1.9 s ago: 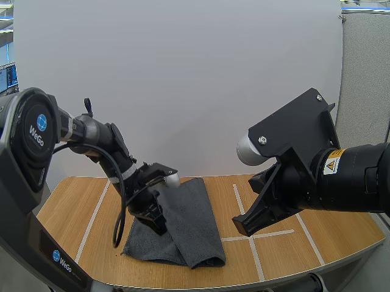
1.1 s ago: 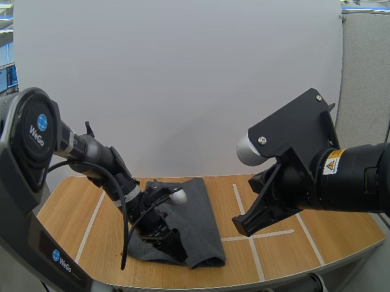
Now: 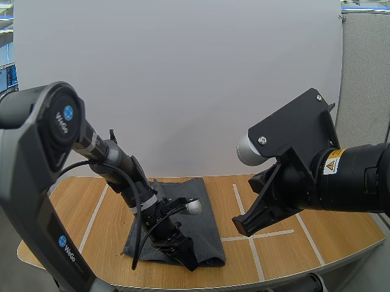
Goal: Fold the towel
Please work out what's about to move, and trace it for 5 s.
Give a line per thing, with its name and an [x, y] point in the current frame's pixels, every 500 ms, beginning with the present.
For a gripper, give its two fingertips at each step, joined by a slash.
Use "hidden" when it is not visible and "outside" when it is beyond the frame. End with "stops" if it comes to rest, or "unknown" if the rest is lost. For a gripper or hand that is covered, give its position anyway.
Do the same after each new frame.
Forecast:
dark gray towel: [175, 224] [175, 224] [175, 224] [175, 224] [172, 223] [169, 223] [166, 223] [162, 223] [161, 224] [159, 225] [157, 226]
robot's left gripper: [175, 262]/[190, 270] [182, 259]/[197, 265] [185, 259]/[193, 262] [191, 251]/[191, 251] [166, 229]/[166, 230] [151, 234]/[151, 234] [138, 229]/[138, 229] [135, 209]/[136, 209] [131, 216]/[131, 216] [120, 235]/[120, 235] [117, 238]/[118, 238]
robot's right gripper: [253, 185]/[253, 185] [254, 185]/[254, 185] [258, 184]/[258, 184] [258, 184]/[258, 184] [261, 184]/[261, 184] [260, 184]/[260, 184] [259, 185]/[259, 185] stops

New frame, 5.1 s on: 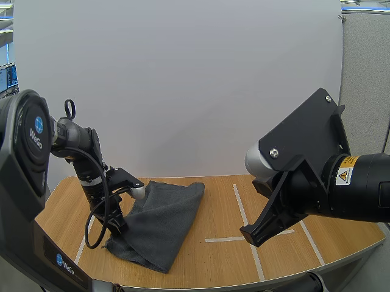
robot's left gripper: [117, 236]/[118, 236] [113, 232]/[113, 232] [114, 238]/[115, 238] [106, 221]/[120, 236] [109, 169]/[124, 183] [121, 161]/[122, 161] [136, 167]/[136, 167] [152, 181]/[152, 181] [161, 187]/[161, 187] [162, 196]/[162, 196] [162, 196]/[162, 196]
robot's right gripper: [257, 185]/[257, 185] [258, 185]/[258, 185] [258, 185]/[258, 185] [258, 185]/[258, 185] [224, 193]/[224, 193] [188, 208]/[188, 208] [169, 228]/[169, 228] [166, 240]/[166, 240] [161, 260]/[161, 260] [158, 261]/[158, 261] [153, 258]/[153, 258]

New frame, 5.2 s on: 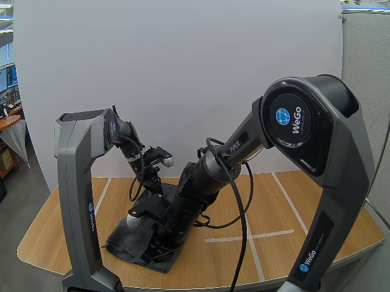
dark gray towel: [155, 227] [156, 224] [160, 220] [163, 221] [163, 224] [163, 224] [165, 222] [168, 219] [173, 218] [179, 218] [177, 218]
robot's left gripper: [162, 196]/[162, 196] [145, 199]/[145, 199] [128, 202]/[128, 202] [126, 210]/[126, 210] [124, 220]/[124, 220] [120, 217]/[120, 217] [118, 218]/[118, 218] [124, 228]/[124, 228] [147, 229]/[147, 229] [144, 231]/[144, 231] [132, 223]/[132, 223]
robot's right gripper: [155, 264]/[155, 264] [170, 264]/[170, 264] [200, 241]/[200, 241] [220, 222]/[220, 222] [225, 209]/[225, 209] [198, 229]/[198, 229] [202, 239]/[202, 239] [230, 206]/[230, 206] [219, 187]/[219, 187] [213, 198]/[213, 198] [219, 206]/[219, 206]

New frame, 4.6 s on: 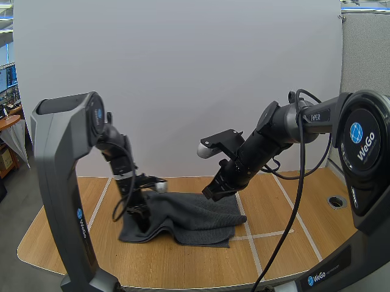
robot's left gripper: [136, 231]/[136, 231] [131, 220]/[131, 220] [133, 204]/[133, 204] [132, 190]/[132, 190] [132, 189]/[132, 189] [132, 189]/[132, 189] [132, 189]/[132, 189] [132, 189]/[132, 189] [132, 189]/[132, 189] [131, 189]/[131, 189] [121, 191]/[121, 191]
robot's right gripper: [212, 204]/[212, 204] [220, 213]/[220, 213] [207, 225]/[219, 211] [199, 230]/[199, 207] [194, 233]/[193, 211] [195, 238]/[194, 222] [194, 230]/[193, 225] [193, 228]/[193, 222] [192, 219]/[192, 218] [177, 231]/[177, 230] [181, 241]/[181, 240]

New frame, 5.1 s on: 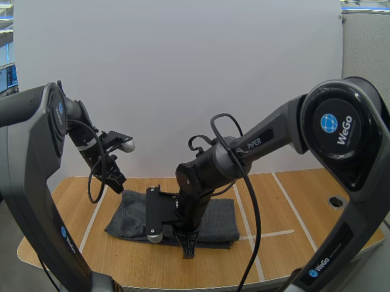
robot's left gripper: [121, 191]/[121, 191] [120, 187]/[120, 188] [113, 205]/[124, 213] [116, 221]/[127, 229] [118, 227]/[129, 234] [118, 225]/[129, 233] [122, 230]/[132, 235] [123, 224]/[123, 224] [105, 218]/[105, 218] [104, 218]/[116, 222] [113, 189]/[122, 191]
robot's right gripper: [181, 242]/[181, 238] [181, 228]/[183, 200] [218, 187]/[218, 186] [221, 200]/[221, 200] [221, 201]/[221, 201] [221, 201]/[221, 201] [221, 201]/[221, 201] [221, 204]/[221, 204] [221, 204]/[221, 204] [221, 205]/[221, 205] [217, 201]/[217, 201]

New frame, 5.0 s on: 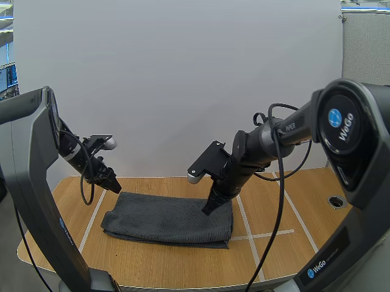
robot's left gripper: [113, 189]/[122, 191] [131, 192]/[131, 192] [137, 219]/[137, 219] [128, 207]/[128, 207] [125, 240]/[125, 240] [128, 246]/[128, 246] [129, 221]/[129, 221] [123, 238]/[123, 238] [128, 218]/[128, 218] [123, 238]/[123, 238] [114, 224]/[114, 224]
robot's right gripper: [217, 201]/[217, 201] [205, 218]/[205, 218] [212, 225]/[212, 225] [210, 210]/[210, 210] [222, 238]/[222, 238] [230, 242]/[230, 242] [232, 234]/[232, 234] stops

